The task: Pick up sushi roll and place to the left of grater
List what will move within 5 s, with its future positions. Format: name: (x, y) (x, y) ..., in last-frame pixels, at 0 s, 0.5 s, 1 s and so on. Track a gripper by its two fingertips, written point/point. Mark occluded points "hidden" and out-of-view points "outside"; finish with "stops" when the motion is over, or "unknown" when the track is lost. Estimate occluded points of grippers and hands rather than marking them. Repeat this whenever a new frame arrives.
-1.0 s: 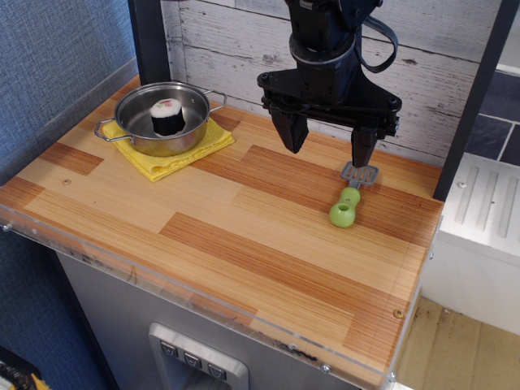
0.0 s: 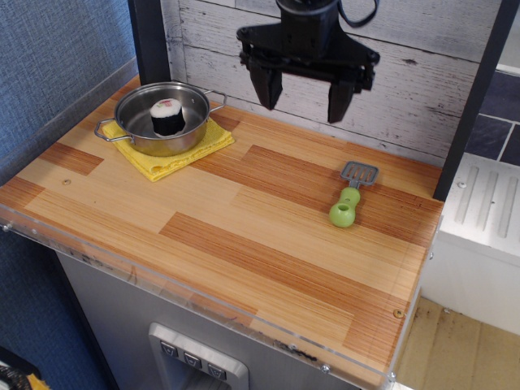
sushi roll: (167, 119) (167, 119) (167, 119) (167, 119) (167, 119) (154, 121) (149, 121) (178, 104) (251, 69) (291, 106) (305, 144)
black robot gripper: (269, 108)/(335, 121) (228, 78)/(291, 86) (174, 76)/(232, 75) (144, 90)/(200, 88) (138, 110)/(193, 110) (133, 125)/(172, 124) (131, 128)/(164, 128) (160, 110)/(193, 110) (232, 76)/(268, 78) (271, 112)/(307, 117) (285, 146)/(318, 154)

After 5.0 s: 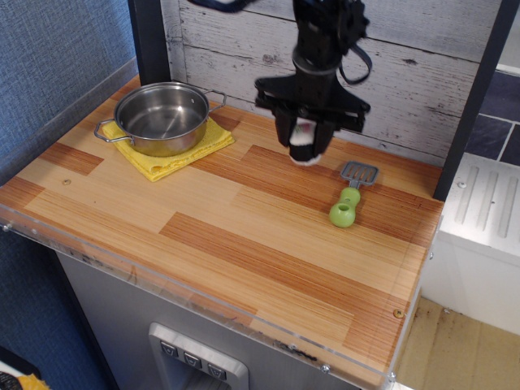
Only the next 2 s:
sushi roll: (305, 144) (309, 150) (314, 153) (318, 153) (318, 154)
black robot gripper: (285, 146)/(318, 154) (288, 151)/(326, 160) (283, 148)/(336, 164) (292, 115)/(350, 130) (292, 92)/(352, 106)

